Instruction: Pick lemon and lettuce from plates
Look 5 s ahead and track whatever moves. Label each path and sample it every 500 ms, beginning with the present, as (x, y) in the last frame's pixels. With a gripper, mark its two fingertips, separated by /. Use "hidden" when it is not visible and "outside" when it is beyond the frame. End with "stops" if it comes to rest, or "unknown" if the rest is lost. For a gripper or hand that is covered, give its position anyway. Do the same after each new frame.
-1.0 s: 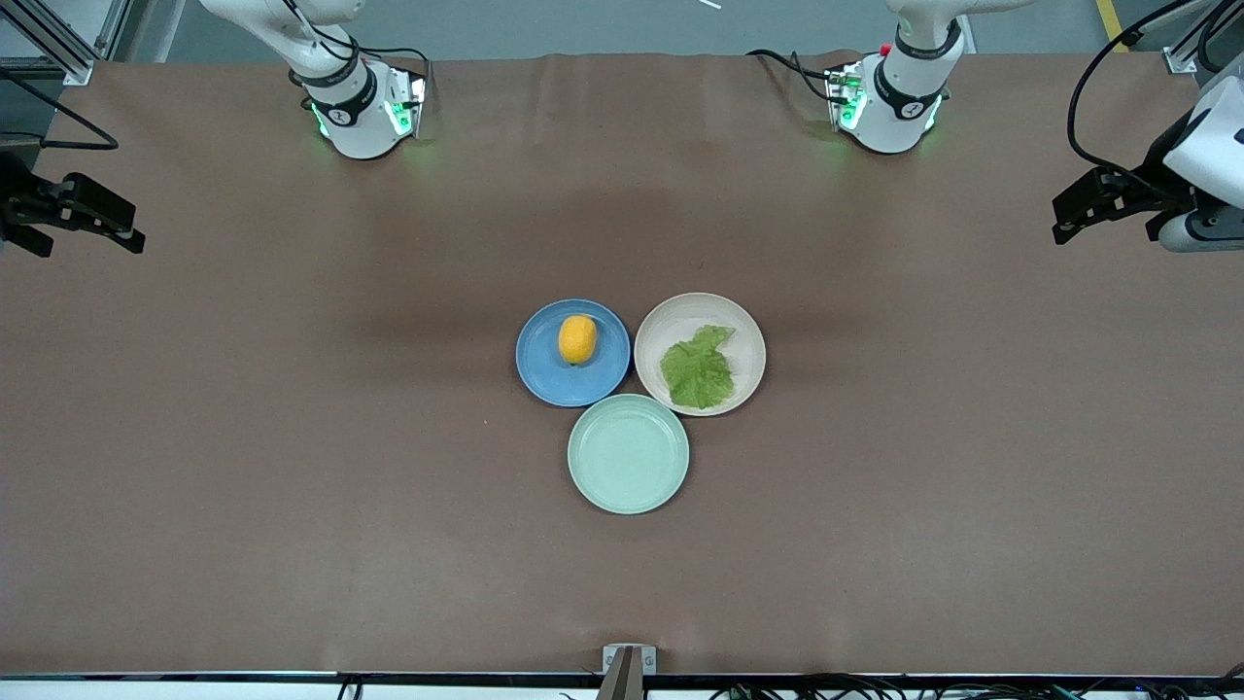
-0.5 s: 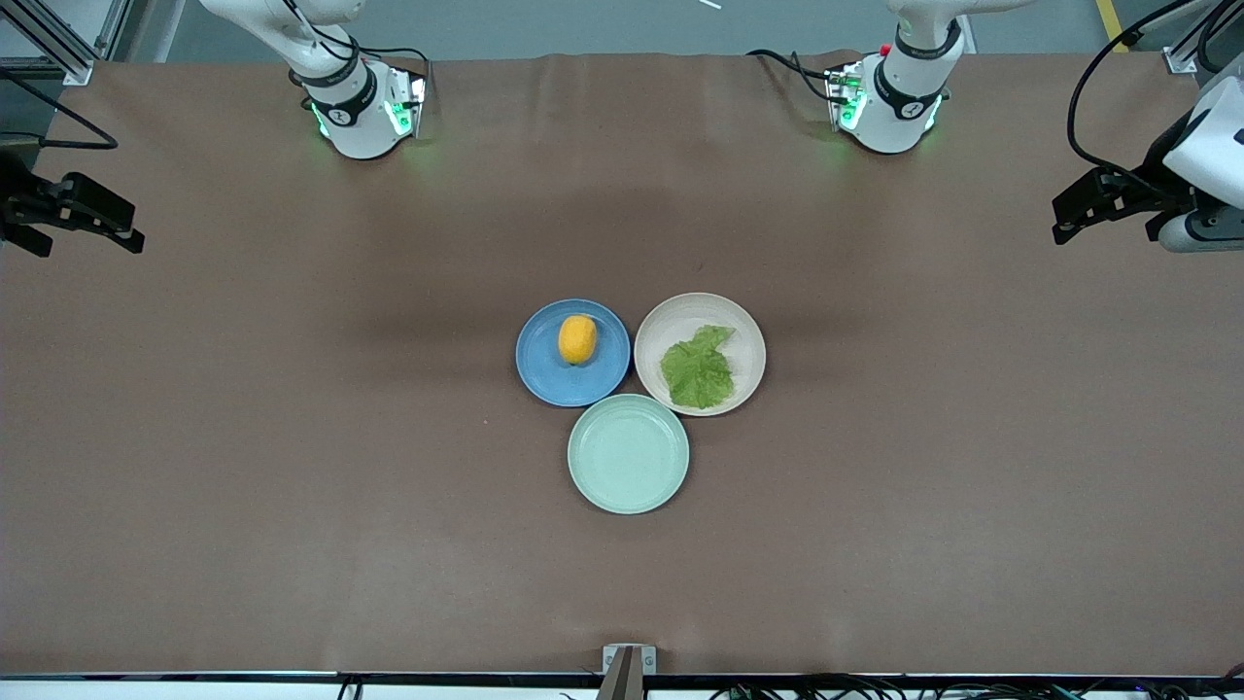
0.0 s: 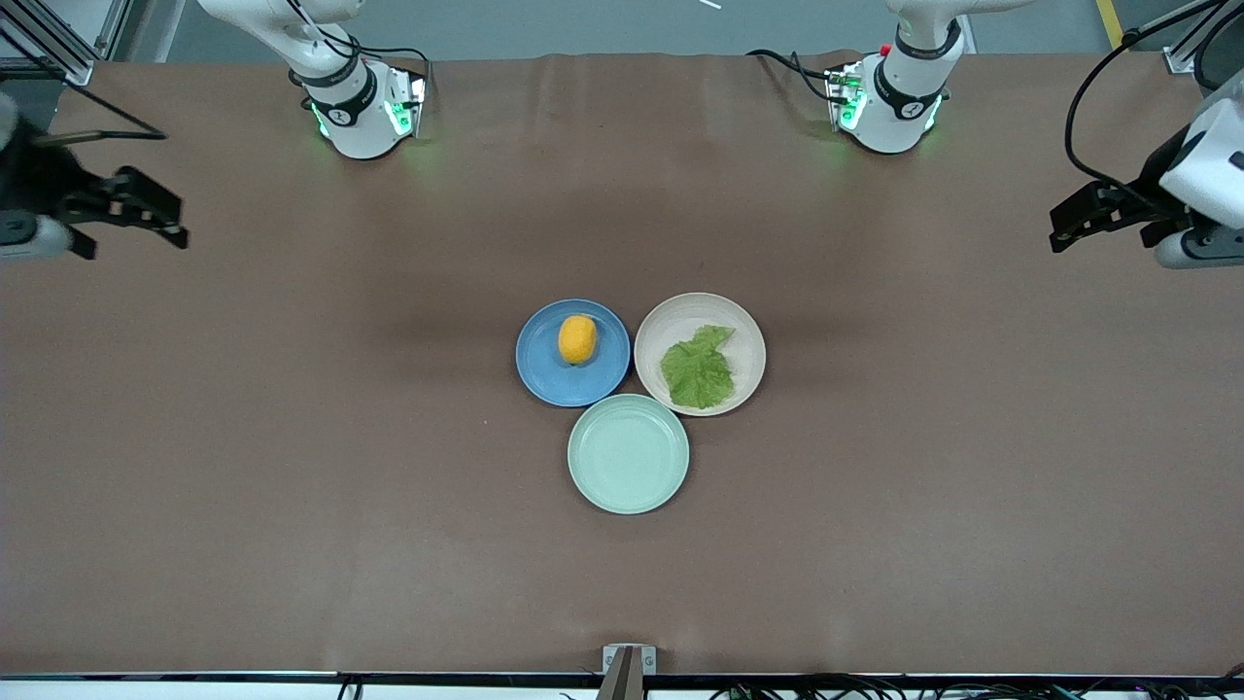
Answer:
yellow lemon: (577, 338) (577, 338) (577, 338) (577, 338) (577, 338) (577, 338) (579, 340) (442, 355) (305, 369) (252, 383) (258, 388)
green lettuce leaf: (698, 367) (698, 367) (698, 367) (698, 367) (698, 367) (698, 369) (698, 373) (773, 395) (848, 416) (917, 406) (926, 414)
robot's left gripper: (1055, 246)/(1137, 241) (955, 294)/(1023, 273) (841, 346)/(888, 309) (750, 381)/(777, 337) (711, 382)/(726, 342) (705, 375)/(715, 346) (710, 370)/(711, 367) (757, 384)/(758, 381) (860, 412)/(862, 409) (935, 406)/(937, 403) (944, 413)/(945, 411)
robot's right gripper: (102, 251)/(186, 241) (232, 283)/(311, 262) (364, 287)/(435, 267) (501, 311)/(560, 300) (540, 332)/(592, 326) (548, 344)/(597, 339) (565, 341)/(597, 339) (519, 342)/(553, 341) (293, 368)/(331, 364) (226, 387)/(260, 384) (243, 388)/(275, 386)

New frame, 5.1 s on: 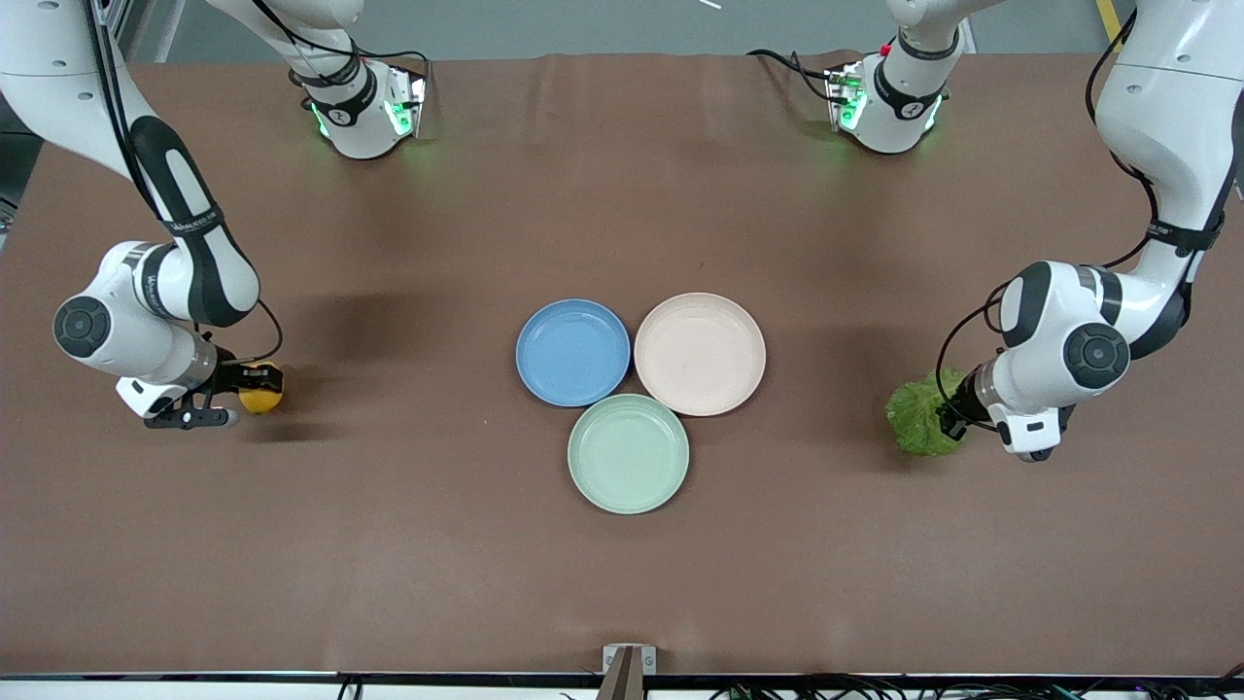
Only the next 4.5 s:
robot's left gripper: (943, 414)/(944, 412) (942, 430)/(954, 407) (968, 438)/(1004, 395) (1027, 409)/(1085, 375) (1077, 367)/(1153, 341) (1086, 324)/(1171, 304) (1085, 279)/(1168, 267) (1052, 240)/(1133, 231) (1044, 229)/(1124, 221) (1043, 229)/(1123, 221)
robot's right gripper: (244, 389)/(276, 388) (243, 390)/(276, 388) (203, 380)/(256, 376) (127, 300)/(197, 295) (78, 275)/(155, 269) (117, 262)/(194, 259) (99, 247)/(178, 244) (76, 241)/(157, 240) stops

